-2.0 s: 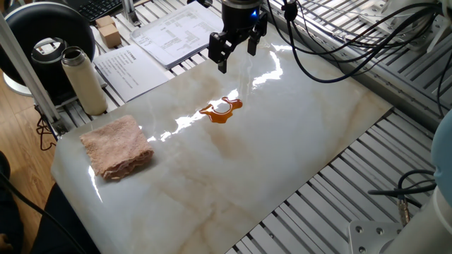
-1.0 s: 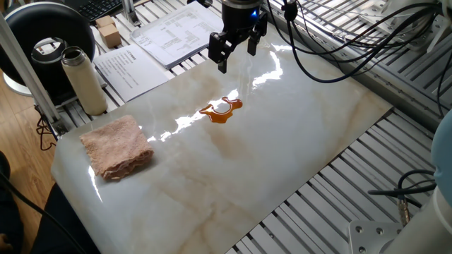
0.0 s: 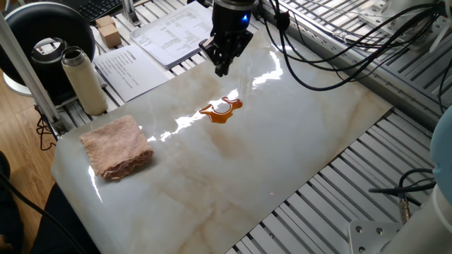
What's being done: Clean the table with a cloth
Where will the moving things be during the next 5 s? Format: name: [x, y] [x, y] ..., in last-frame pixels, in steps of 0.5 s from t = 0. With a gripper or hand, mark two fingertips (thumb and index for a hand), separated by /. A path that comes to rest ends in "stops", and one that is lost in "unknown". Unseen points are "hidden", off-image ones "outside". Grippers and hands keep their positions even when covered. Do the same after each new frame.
pink cloth: [117, 147] [117, 147] [117, 147] [117, 147] [117, 147] [117, 147] [117, 147] [117, 147] [117, 147] [121, 147] [146, 141]
gripper: [218, 75]/[222, 73] [208, 81]/[212, 80] [211, 81]/[218, 78] [192, 87]/[198, 84] [178, 94]/[193, 88] [154, 106]/[170, 99] [142, 117]/[161, 109] [129, 128]/[150, 119] [120, 135]/[140, 126] [133, 131]/[133, 131] [152, 123]/[152, 122]

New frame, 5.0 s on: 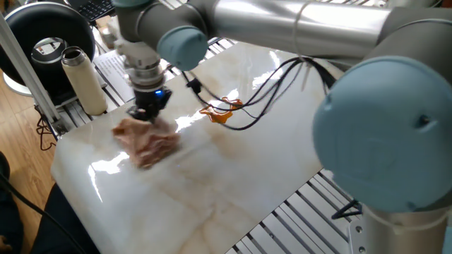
pink cloth: [146, 141] [156, 140] [165, 136] [180, 131] [182, 129] [191, 125] [193, 125] [185, 127] [190, 125] [201, 119] [206, 118]
human hand: outside [41, 227]/[51, 217] [150, 138]/[168, 126] [167, 127]/[177, 115] [177, 129]/[192, 118] [187, 123]/[204, 111] [188, 124]/[204, 115] [183, 127]/[198, 115] [189, 127]/[203, 112] [187, 129]/[202, 114] [142, 150]/[148, 142]
gripper: [152, 123]/[152, 122] [163, 120]/[163, 120] [174, 119]/[174, 118] [195, 114]/[195, 114] [204, 111]/[204, 111] [207, 109]/[208, 109] [215, 106]/[215, 106] [207, 109]/[208, 109] [209, 107]/[209, 106] [216, 103]/[216, 103] [222, 99]/[222, 98]

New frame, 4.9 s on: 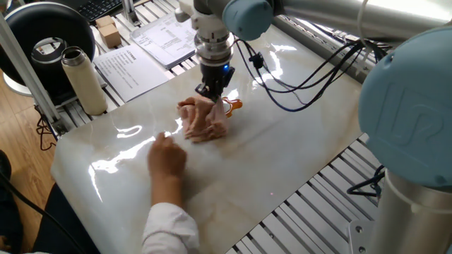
pink cloth: [203, 119] [220, 112] [237, 105] [266, 94] [262, 99] [251, 103] [249, 103] [243, 104] [235, 105] [229, 103] [238, 91]
human hand: [153, 143]/[160, 133] [96, 179]/[96, 177] [40, 214]/[33, 220] [30, 217]/[20, 224] stops
gripper: [218, 101]/[218, 100] [235, 94]/[235, 94] [246, 90]/[246, 89] [271, 79]/[271, 78] [262, 83]/[262, 82] [241, 90]/[242, 90] [250, 86]/[250, 85] [237, 88]/[238, 87] [231, 88]/[231, 88] [224, 86]/[224, 85] [238, 71]/[238, 71]

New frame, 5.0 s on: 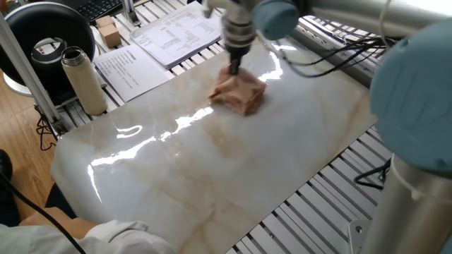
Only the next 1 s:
gripper: [237, 72]/[237, 71] [244, 73]/[245, 73] [227, 91]/[236, 71]

